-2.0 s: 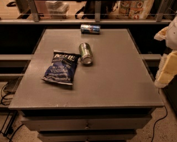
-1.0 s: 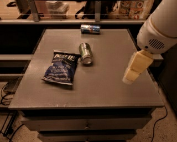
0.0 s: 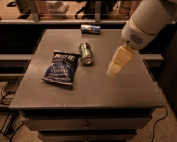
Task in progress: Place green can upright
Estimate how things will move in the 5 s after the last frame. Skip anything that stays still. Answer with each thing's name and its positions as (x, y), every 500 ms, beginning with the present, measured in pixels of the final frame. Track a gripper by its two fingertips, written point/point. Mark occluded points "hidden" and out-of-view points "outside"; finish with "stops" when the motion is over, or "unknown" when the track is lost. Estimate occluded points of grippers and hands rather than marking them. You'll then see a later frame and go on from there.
green can: (86, 54) (86, 54) (86, 54) (86, 54) (86, 54) (86, 54) (86, 54) (88, 53) (89, 52) (88, 47) (86, 42)
robot gripper: (110, 75)/(127, 42) (95, 65)/(114, 38) (79, 52)/(100, 34) (76, 52)/(98, 35) (71, 50)/(93, 38) (69, 51)/(92, 42) (69, 51)/(92, 47) (76, 51)/(89, 46) (78, 49)/(88, 44) (76, 43)/(86, 38) (73, 36)/(82, 31)

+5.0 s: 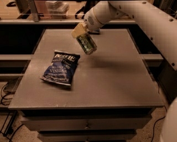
green can: (86, 42) (85, 40) (87, 40) (88, 40) (89, 40) (90, 42) (91, 44) (92, 47) (93, 50) (94, 52) (95, 54)
robot gripper: (73, 36)/(82, 31) (72, 33)/(80, 26) (73, 33)/(78, 24) (74, 35)/(78, 24) (75, 36)/(78, 25) (77, 38)/(80, 26) (79, 40)/(83, 28) (81, 42)/(86, 30) (83, 45)/(88, 34) (83, 52)/(93, 34) (83, 60)/(99, 33)

